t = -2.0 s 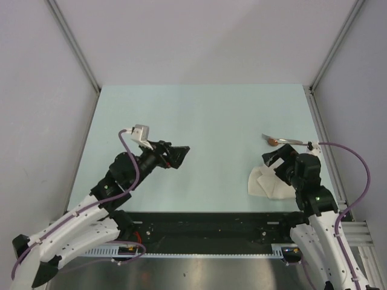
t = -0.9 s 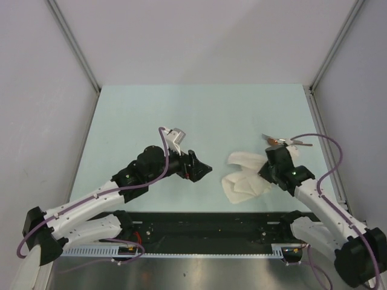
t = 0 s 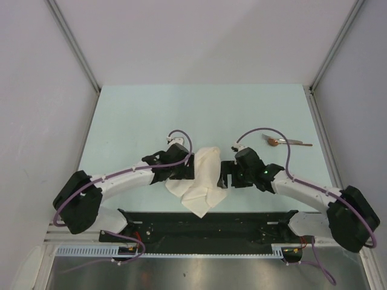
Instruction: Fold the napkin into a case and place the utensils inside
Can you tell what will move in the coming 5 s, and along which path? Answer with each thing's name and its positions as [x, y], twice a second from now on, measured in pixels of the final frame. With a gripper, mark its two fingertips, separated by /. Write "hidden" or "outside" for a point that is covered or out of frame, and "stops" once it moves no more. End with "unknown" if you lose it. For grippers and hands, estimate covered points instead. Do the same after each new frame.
white cloth napkin: [200, 181] [202, 179] [207, 160] [204, 164] [201, 174] [201, 174] [201, 174] [201, 174] [202, 170] [215, 148] [208, 160]
robot's left gripper: [173, 174]/[192, 174] [174, 174]/[174, 174] [144, 131]/[144, 131] [140, 164]/[142, 163] [156, 149]/[170, 145] [204, 144]/[220, 147] [210, 149]/[226, 153] [212, 156]/[229, 160] [217, 152]/[217, 152] [213, 104]/[213, 104] [191, 130]/[191, 130]
robot's right gripper: [219, 184]/[235, 183] [226, 178]/[226, 178] [249, 137]/[249, 137] [226, 193]/[238, 191] [250, 174]/[262, 181] [251, 173]/[263, 180] [250, 170]/[261, 176] [251, 169]/[252, 170] [250, 158]/[250, 158] [262, 109]/[262, 109] [264, 129]/[264, 129]

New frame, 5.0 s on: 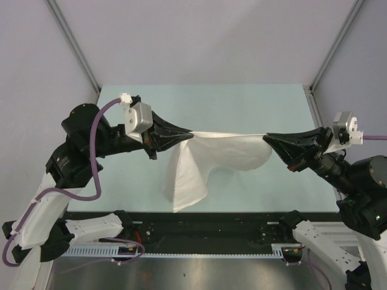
white cloth napkin: [209, 160] [202, 158] [208, 160] [210, 160] [211, 160] [211, 161] [211, 161] [212, 158] [206, 127] [185, 142] [198, 153]
robot's left gripper: [192, 131]/[192, 131] [199, 90]/[199, 90] [188, 108]/[197, 110] [223, 142]/[230, 144] [228, 149]/[234, 151] [229, 154]/[237, 157] [232, 157]/[232, 157] [213, 128]/[213, 128] [135, 89]/[135, 89] [107, 75]/[107, 75] [153, 89]/[153, 89]
robot's right gripper: [266, 131]/[266, 131] [247, 99]/[247, 99] [253, 109]/[253, 109] [253, 110]/[253, 110] [254, 113]/[254, 113] [253, 115]/[253, 115] [254, 115]/[254, 115] [257, 110]/[257, 110] [269, 97]/[269, 97] [270, 101]/[270, 101] [243, 97]/[243, 97]

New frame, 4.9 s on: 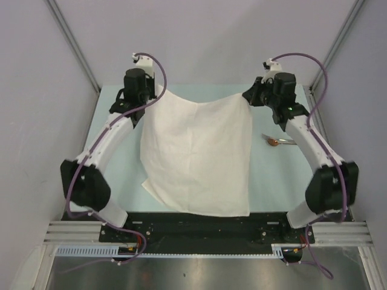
white cloth napkin: [197, 155] [201, 147] stops
robot's left gripper: [149, 84]/[149, 84] [168, 93]/[168, 93] [142, 84]/[159, 82] [135, 131]/[151, 123] [131, 174]/[145, 166] [130, 178]/[144, 169] [131, 179]/[146, 168] [135, 186]/[147, 177] [137, 185]/[147, 176] [142, 178]/[142, 178] [136, 168]/[136, 168]
robot's right gripper: [244, 94]/[244, 94] [240, 96]/[240, 96] [246, 86]/[259, 89] [237, 138]/[252, 143] [249, 176]/[260, 182] [253, 185]/[260, 190] [254, 189]/[254, 189] [254, 192]/[254, 192] [256, 191]/[256, 191] [257, 189]/[257, 189] [252, 184]/[252, 184]

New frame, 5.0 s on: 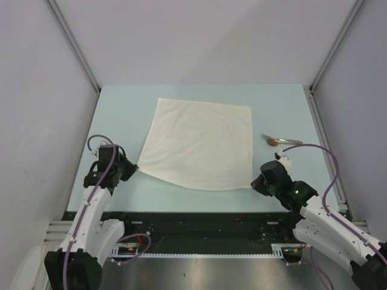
white cloth napkin: [200, 144] [186, 142] [155, 159] [135, 175] [135, 177] [135, 178] [135, 177] [138, 173] [152, 152] [153, 141] [179, 155]
robot's left gripper: [136, 167]/[136, 167] [105, 106]/[105, 106] [105, 76]/[105, 76] [135, 100]/[135, 100] [129, 112]/[129, 112] [126, 118]/[126, 118] [126, 118]/[126, 118] [122, 116]/[122, 116] [105, 91]/[105, 91] [58, 94]/[58, 94] [108, 96]/[108, 96]
robot's right gripper: [252, 184]/[252, 184] [278, 154]/[278, 154] [282, 126]/[282, 126] [219, 145]/[220, 145] [158, 184]/[164, 182] [143, 198]/[147, 197] [143, 198]/[148, 197] [154, 192]/[154, 192] [211, 129]/[211, 129] [228, 151]/[228, 151] [254, 99]/[254, 99]

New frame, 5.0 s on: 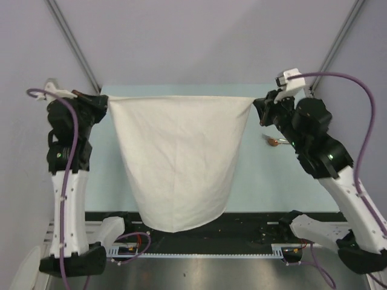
white cloth napkin: [179, 155] [186, 155] [190, 148] [184, 121] [188, 120] [186, 138] [186, 157] [187, 145] [186, 145] [184, 145] [182, 156]
robot's left gripper: [104, 96]/[104, 96] [138, 105]/[138, 105] [144, 100]/[144, 100] [117, 62]/[117, 62] [93, 50]/[93, 50] [116, 65]/[116, 65] [159, 106]/[159, 106] [149, 98]/[149, 98] [142, 100]/[142, 100] [137, 104]/[137, 104] [128, 131]/[128, 131]
robot's right gripper: [255, 99]/[255, 99] [239, 107]/[239, 107] [238, 98]/[238, 98] [249, 77]/[249, 77] [284, 95]/[284, 95] [265, 86]/[265, 86] [248, 114]/[248, 114] [236, 98]/[236, 98] [233, 98]/[233, 98] [231, 107]/[231, 107] [236, 142]/[236, 142]

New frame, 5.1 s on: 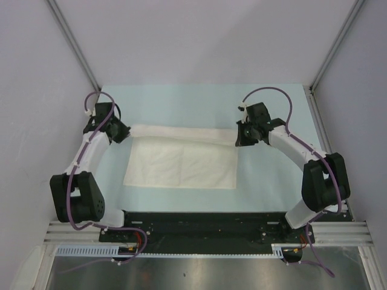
robot's left gripper: [128, 134]/[128, 134] [123, 161]/[123, 161] [125, 172]/[125, 172] [126, 177]/[126, 177] [125, 177]/[125, 177] [126, 180]/[126, 180] [124, 182]/[125, 182] [116, 182]/[125, 171] [120, 186]/[129, 177] [120, 185]/[125, 179] [122, 184]/[125, 181]
robot's right gripper: [237, 145]/[237, 145] [234, 166]/[234, 166] [236, 175]/[236, 175] [234, 182]/[234, 182] [235, 184]/[235, 184] [235, 187]/[235, 187] [232, 188]/[235, 188] [235, 178]/[245, 180] [233, 187]/[240, 191] stops

